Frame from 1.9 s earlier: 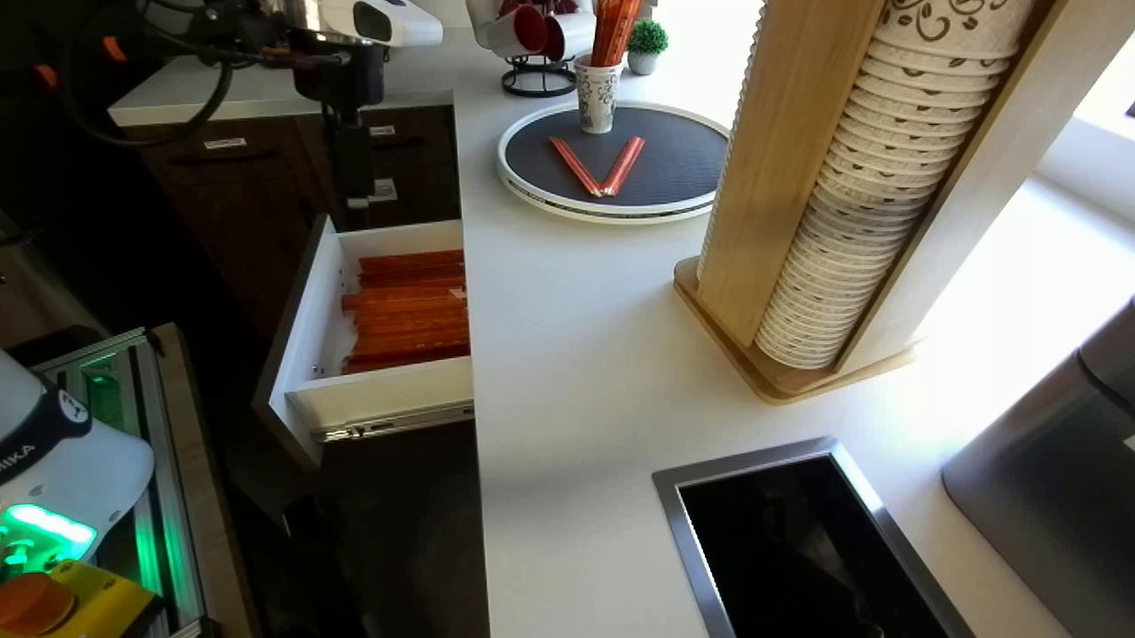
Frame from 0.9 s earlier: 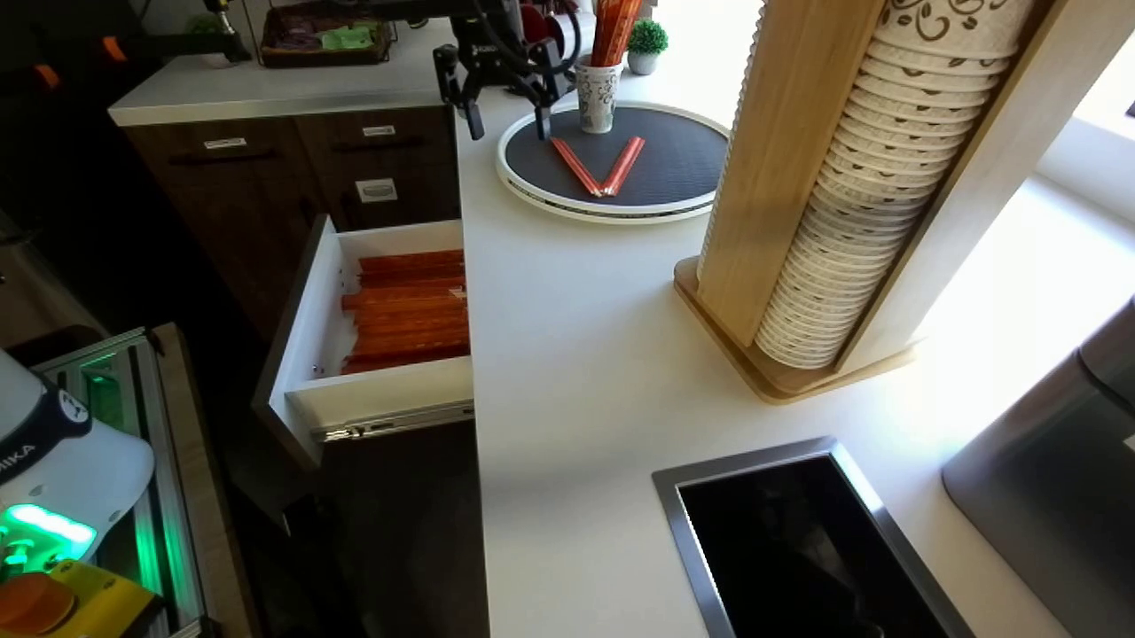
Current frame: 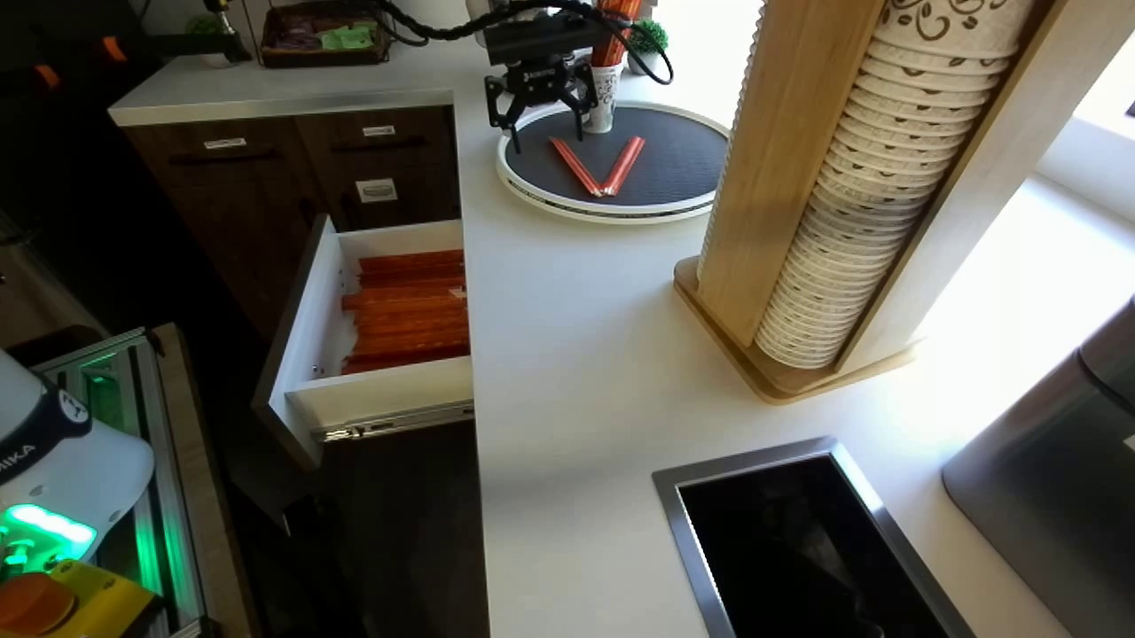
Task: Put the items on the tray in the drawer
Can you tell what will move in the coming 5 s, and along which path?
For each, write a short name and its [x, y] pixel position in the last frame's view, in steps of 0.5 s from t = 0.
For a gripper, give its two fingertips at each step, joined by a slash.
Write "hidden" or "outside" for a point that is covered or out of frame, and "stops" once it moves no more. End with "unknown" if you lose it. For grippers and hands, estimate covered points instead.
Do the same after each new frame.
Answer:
orange chopstick packet: [576, 167] [576, 167] [576, 167] [576, 167] [576, 167] [576, 167] [580, 167] [563, 150] [520, 140] [469, 148] [422, 157]
gripper: [580, 141]/[523, 153] [609, 144]/[552, 158] [607, 151]/[554, 165] [606, 152]/[556, 166] [601, 163]/[569, 173] [599, 168]/[573, 175] [586, 171]/[583, 172] [574, 153]/[571, 154] [520, 142]/[516, 142] [466, 157]/[463, 158] [432, 161]/[429, 163]

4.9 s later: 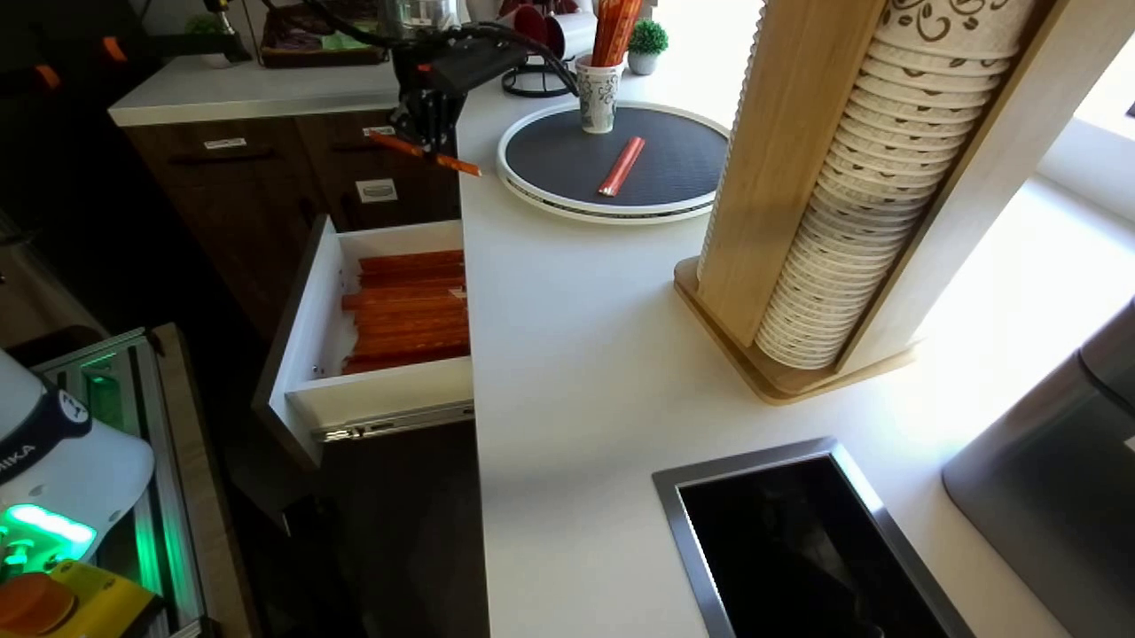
orange chopstick packet: [424, 154] [414, 172] [407, 187] [405, 199] [403, 211] [411, 231] [407, 255] [403, 271] [402, 285] [405, 297] [408, 309]
gripper: [436, 162]/[433, 164] [432, 163]/[429, 165] [418, 203]/[416, 205] [412, 210]/[410, 212] [416, 214]/[414, 216] [426, 232]/[424, 234] [419, 257]/[416, 258] [414, 274]/[412, 275] [411, 282]/[409, 283] [414, 252]/[400, 265] [434, 154]/[406, 183]

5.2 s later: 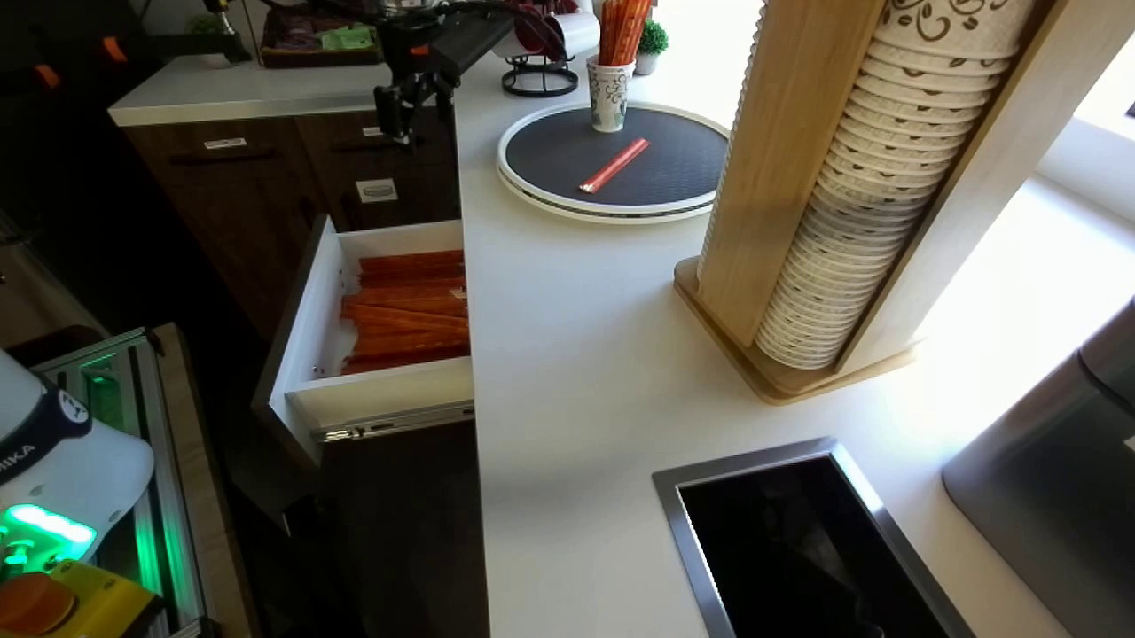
orange chopstick packet: [615, 165] [615, 165] [615, 165] [615, 165] [615, 165] [615, 165] [615, 165] [615, 165] [615, 165] [615, 158] [592, 147]
gripper: [445, 125]/[413, 156] [518, 88]/[469, 115] [535, 87]/[483, 111] [567, 92]/[510, 108] [602, 117]/[546, 120] [617, 150]/[568, 143] [623, 160]/[580, 150] [623, 169]/[589, 159] [620, 177]/[596, 170] [611, 173]/[608, 172] [598, 144]/[594, 144]

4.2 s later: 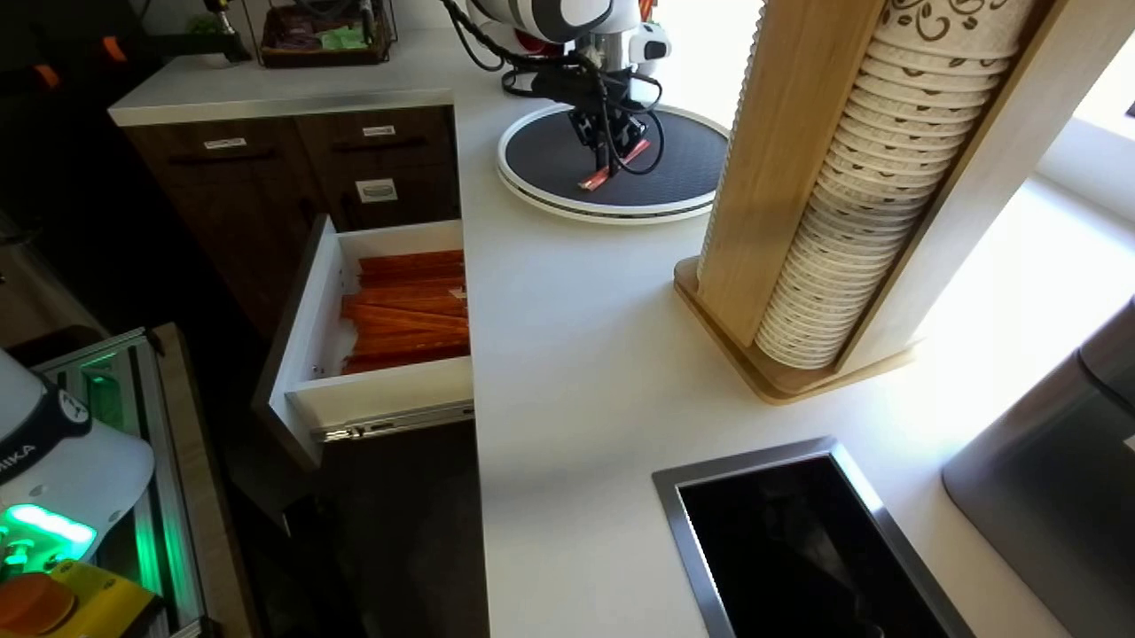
orange chopstick packet: [615, 165] [615, 153] [574, 143] [531, 153] [488, 162] [478, 164] [472, 177] [462, 195] [452, 214] [448, 222] [439, 233]
gripper: [616, 176]/[604, 173] [611, 165]/[608, 164] [580, 142]/[576, 142] [534, 165]/[530, 165] [499, 173]/[494, 174] [495, 174]/[491, 175] [470, 186]/[466, 187] [473, 202]/[470, 202] [470, 213]/[468, 214] [469, 218]/[467, 218] [464, 223]/[462, 224]

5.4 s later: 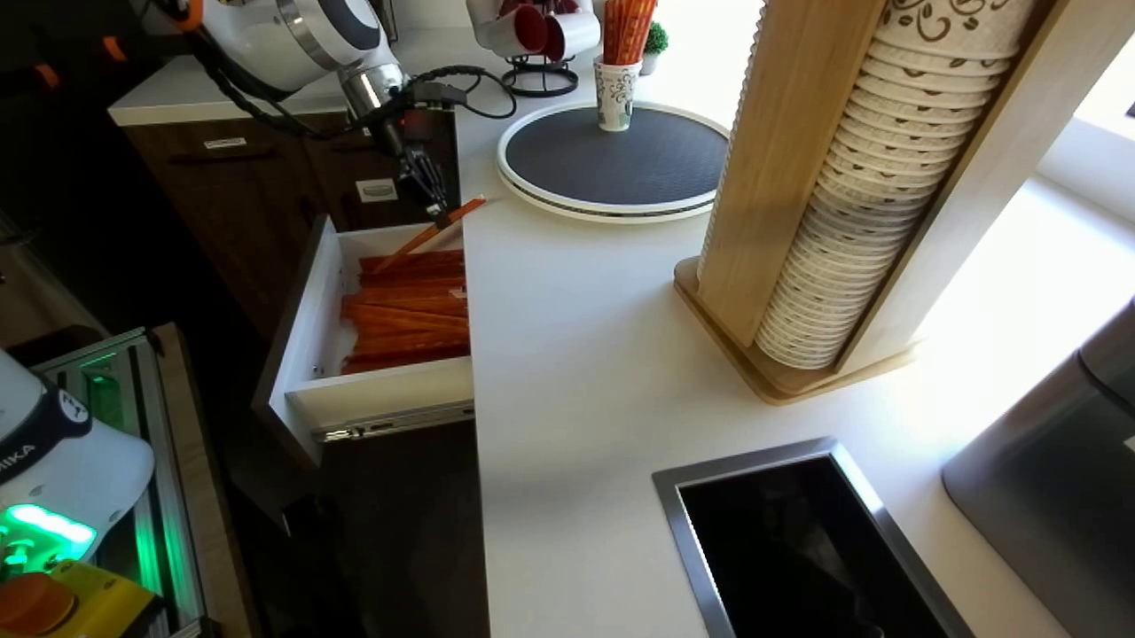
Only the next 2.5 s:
orange chopstick packet: [427, 236] [411, 246] [405, 265] [406, 284] stops
gripper: [450, 226]/[449, 227] [431, 237]/[429, 237] [424, 255]/[423, 256] [432, 240]/[422, 250] [424, 171]/[391, 191] [392, 137]/[331, 149]

